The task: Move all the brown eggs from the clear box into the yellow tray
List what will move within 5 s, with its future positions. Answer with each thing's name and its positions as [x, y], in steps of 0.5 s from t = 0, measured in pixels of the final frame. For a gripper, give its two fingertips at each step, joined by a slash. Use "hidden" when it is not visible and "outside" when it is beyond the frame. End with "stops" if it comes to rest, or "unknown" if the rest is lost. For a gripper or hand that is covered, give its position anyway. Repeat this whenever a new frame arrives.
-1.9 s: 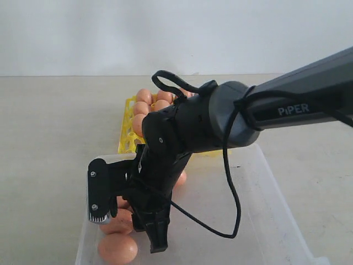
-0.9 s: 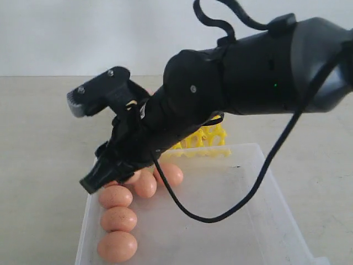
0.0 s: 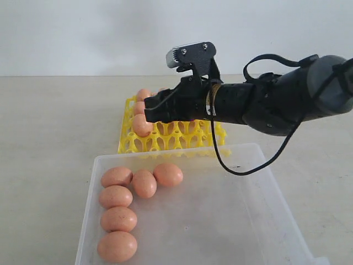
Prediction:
brown egg: hidden [154, 107] [160, 115] [163, 115] [164, 117] [164, 119] [164, 119] [164, 120] hidden [165, 124] [165, 124]
robot's right gripper: [146, 103]/[163, 97] [141, 107]/[154, 101] [147, 119]/[158, 109] [152, 113]/[165, 103] [154, 112]/[166, 103] [153, 115]/[165, 105] [153, 115]/[166, 105] [153, 116]/[166, 107] [139, 93]/[148, 91] [168, 45]/[169, 44] outside

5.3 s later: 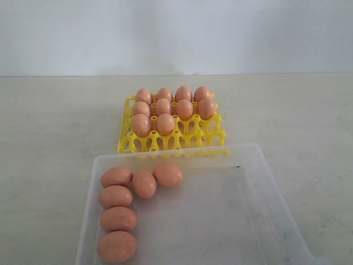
brown egg: [168, 174] [168, 174] [168, 174] hidden hidden hidden [171, 195] [140, 172] [183, 89] [243, 55] [223, 96]
robot's right gripper: outside [224, 142]/[224, 142] [175, 220]/[175, 219] [152, 190]/[160, 161] [157, 190]/[162, 163] [158, 195]/[164, 168] [164, 207]/[171, 185] [99, 158]/[118, 156] [177, 31]/[185, 42] [225, 45]/[237, 44] [204, 92]/[218, 84]

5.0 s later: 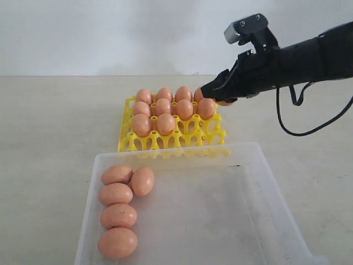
brown egg: [223, 96] [200, 119] [190, 118] [188, 109] [189, 110] [186, 114] [185, 119] [187, 122] stops
robot's right gripper: [204, 92]/[218, 84] [177, 112]/[186, 105] [176, 116]/[184, 109] [175, 108]/[183, 100] [176, 108]/[185, 100] [172, 113]/[180, 105] [172, 117]/[182, 108] [167, 117]/[177, 107] [169, 89]/[171, 88] [246, 21]/[246, 21] outside

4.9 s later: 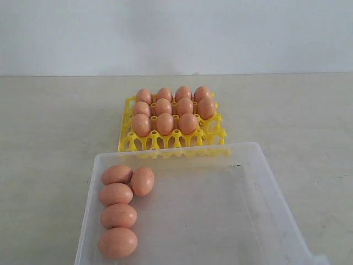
brown egg: [117, 243] [117, 243] [117, 243] [117, 243] [117, 243] [117, 243] [112, 236] [106, 225] [100, 175] [103, 88] [234, 110]
clear plastic box: [192, 206] [192, 206] [192, 206] [192, 206] [191, 206] [191, 206] [182, 205] stops
robot's right gripper: outside [167, 90]/[167, 90] [113, 239]/[113, 239] [110, 251]/[110, 251] [98, 241]/[104, 209] [116, 259]/[118, 228] [114, 252]/[116, 221] [112, 257]/[117, 231] [72, 183]/[92, 160] [91, 109]/[119, 98] [217, 115]/[242, 115]

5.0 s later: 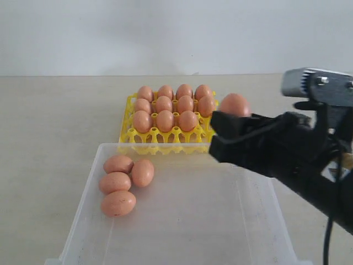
brown egg: [234, 110] [352, 62] hidden [204, 78] [226, 103] [198, 112] [205, 111] [208, 110] [208, 113] [208, 118] [208, 119]
robot's right gripper: [217, 115]/[242, 115] [341, 50]/outside [268, 9]/[289, 12] [198, 85]/[205, 85] [221, 103]/[227, 105] [190, 122]/[199, 111] [198, 117]/[208, 108] [201, 118]/[212, 110] [202, 122]/[213, 114] [201, 127]/[215, 116] [202, 126]/[217, 115]

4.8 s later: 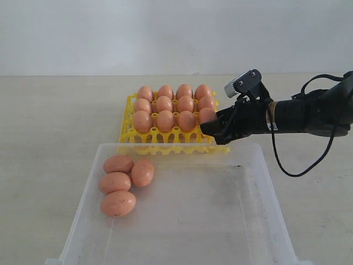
robot's right gripper: [202, 128]/[216, 117] [204, 115]/[219, 105] [219, 108]/[220, 108] [212, 122]/[213, 122] [211, 124]/[211, 124] [212, 135]/[212, 135] [200, 97]/[200, 97] [81, 153]/[81, 153] [174, 83]/[174, 83] [132, 192]/[133, 189] [104, 225]/[105, 198]

